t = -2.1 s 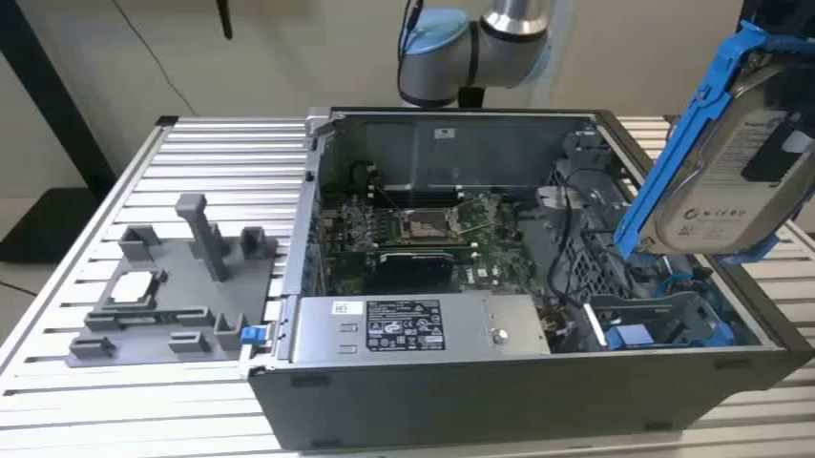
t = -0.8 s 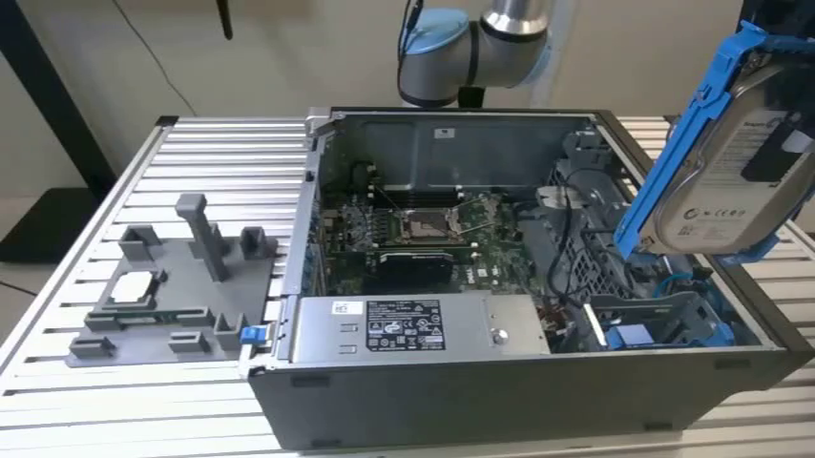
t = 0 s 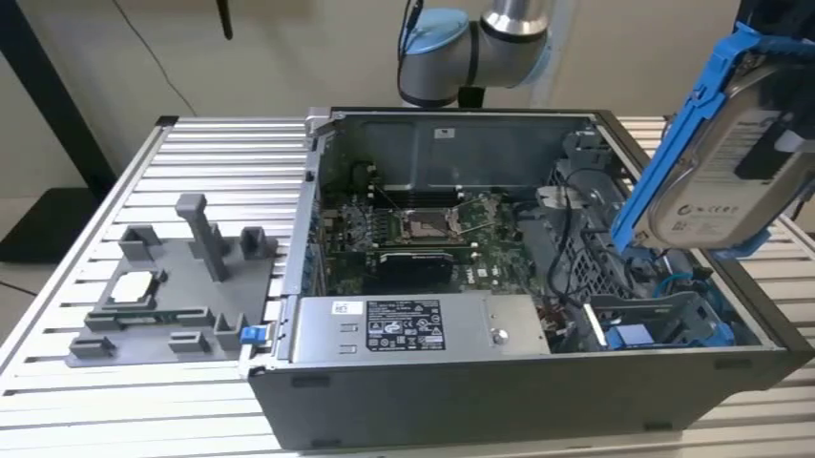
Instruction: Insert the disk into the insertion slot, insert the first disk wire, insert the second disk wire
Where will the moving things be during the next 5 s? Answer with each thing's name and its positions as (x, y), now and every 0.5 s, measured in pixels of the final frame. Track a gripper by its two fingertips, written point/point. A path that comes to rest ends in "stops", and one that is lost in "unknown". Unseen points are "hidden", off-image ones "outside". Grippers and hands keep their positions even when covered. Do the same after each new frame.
hard disk in blue caddy: (740, 148) (739, 151) (737, 155) (737, 167) (737, 178) (734, 188) (730, 197) (726, 206) (722, 214) stops
gripper: (737, 165)/(737, 165) (734, 165)/(734, 165) (735, 173)/(735, 173) (736, 184)/(736, 184) (736, 194)/(736, 194) (734, 204)/(734, 204) (731, 213)/(731, 213) (728, 222)/(728, 222) (725, 229)/(725, 229) stops

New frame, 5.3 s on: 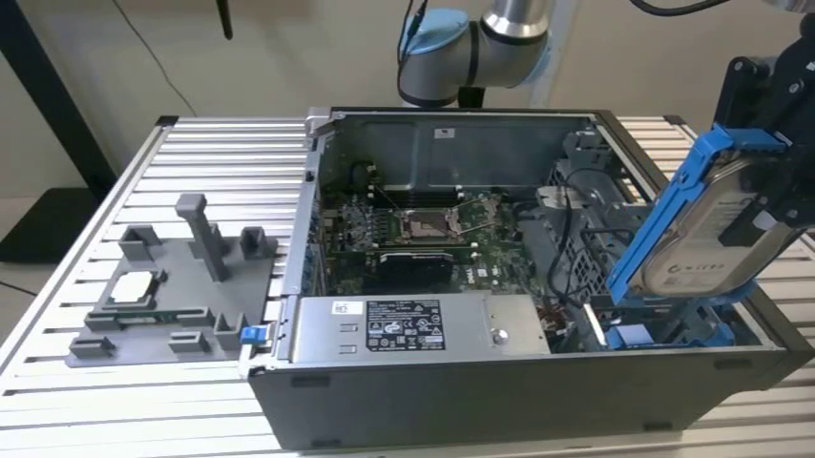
hard disk in blue caddy: (719, 218) (719, 218) (717, 220) (716, 221) (712, 225) (708, 230) (705, 236) (703, 240) (699, 245) (695, 250) (691, 256)
gripper: (723, 231)/(723, 231) (722, 231)/(722, 231) (722, 231)/(722, 231) (719, 234)/(719, 234) (714, 236)/(714, 236) (710, 240)/(710, 240) (709, 243)/(709, 243) (708, 247)/(708, 247) (705, 250)/(705, 250) (701, 254)/(701, 254) (698, 258)/(698, 258)

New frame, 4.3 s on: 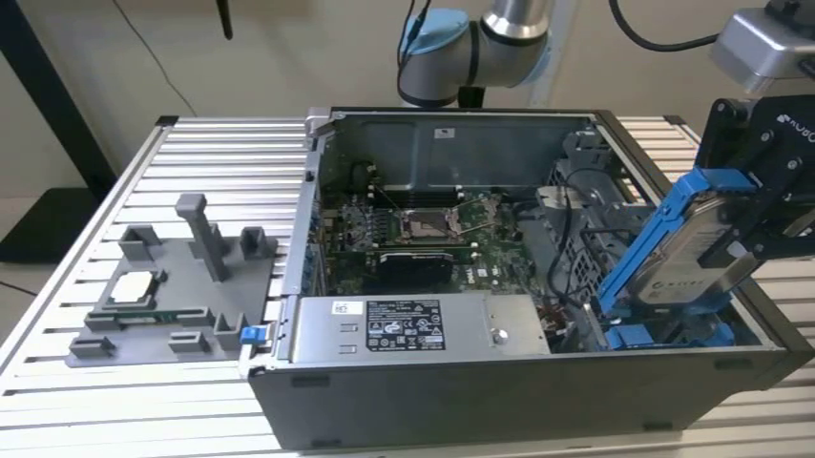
hard disk in blue caddy: (697, 248) (693, 254) (689, 258) (685, 262) (682, 266) (679, 270) (676, 274) (671, 279) (669, 281) (660, 296) (642, 331)
gripper: (703, 252)/(703, 252) (699, 256)/(699, 256) (696, 260)/(696, 260) (693, 263)/(693, 263) (689, 266)/(689, 266) (684, 270)/(684, 270) (679, 275)/(679, 275) (674, 281)/(674, 281) (670, 285)/(670, 285) (670, 286)/(670, 286) (656, 238)/(704, 325)

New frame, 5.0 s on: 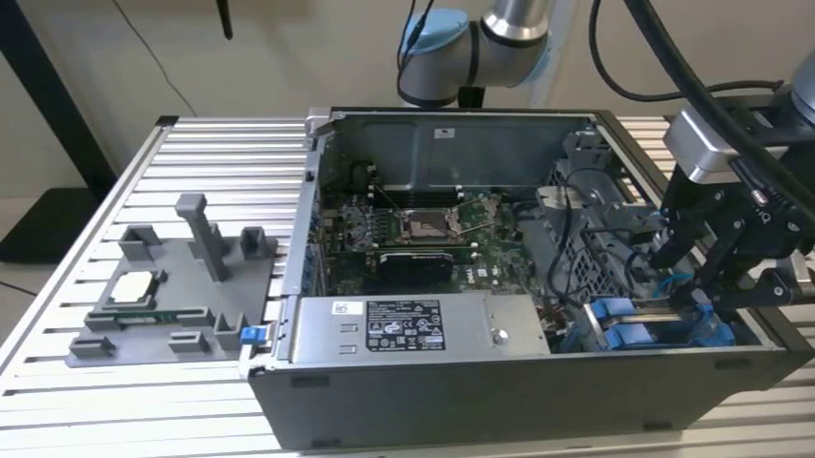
gripper: (656, 238)/(704, 325) (661, 229)/(710, 317) (666, 220)/(717, 308) (664, 212)/(715, 299) (653, 204)/(703, 290) (645, 197)/(692, 280) (636, 190)/(680, 271) (635, 185)/(681, 262) (635, 192)/(686, 266) (631, 190)/(680, 262) (628, 193)/(677, 265)

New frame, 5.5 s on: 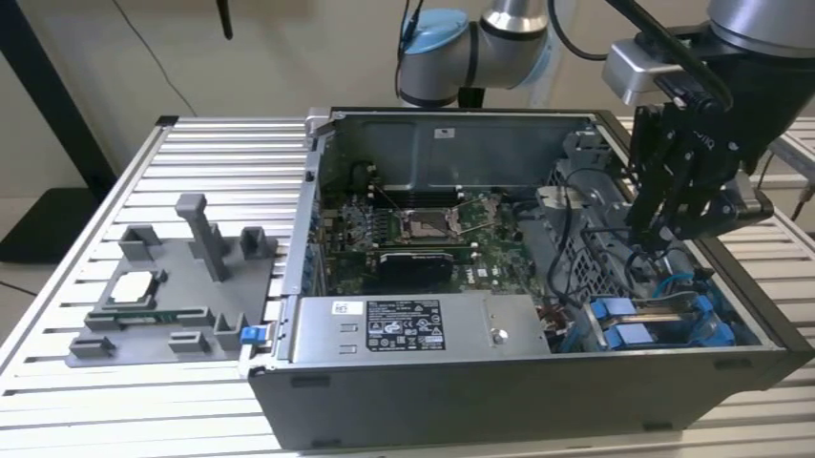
gripper: (627, 195)/(675, 266) (626, 195)/(675, 266) (623, 195)/(675, 266) (623, 195)/(675, 265) (624, 195)/(678, 265) (624, 195)/(678, 265) (623, 195)/(677, 265) (629, 211)/(662, 254) (641, 237)/(641, 237) stops

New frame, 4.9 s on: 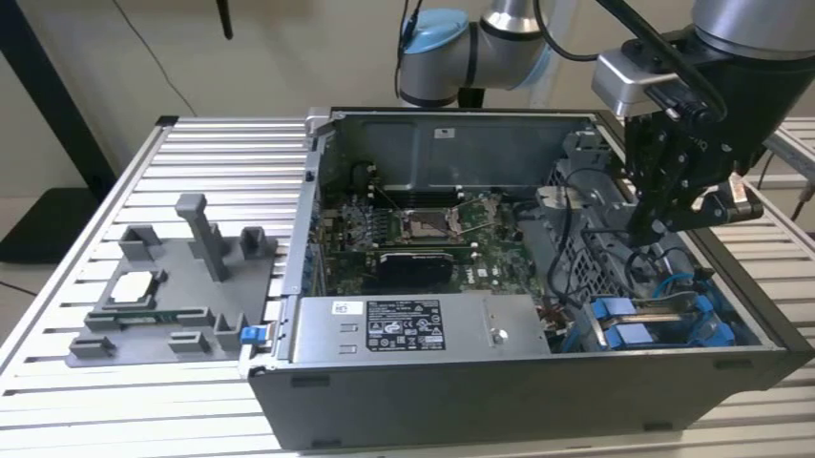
black disk cable: (614, 233) (616, 234) (619, 235) (623, 239) (626, 242) (630, 245) stops
gripper: (641, 237)/(641, 237) (644, 238)/(644, 238) (650, 242)/(650, 242) (658, 248)/(658, 248) (666, 254)/(666, 254) (673, 262)/(673, 262) (679, 270)/(679, 270) (679, 272)/(679, 272) (675, 267)/(675, 267) (674, 269)/(674, 269) (671, 273)/(671, 273)

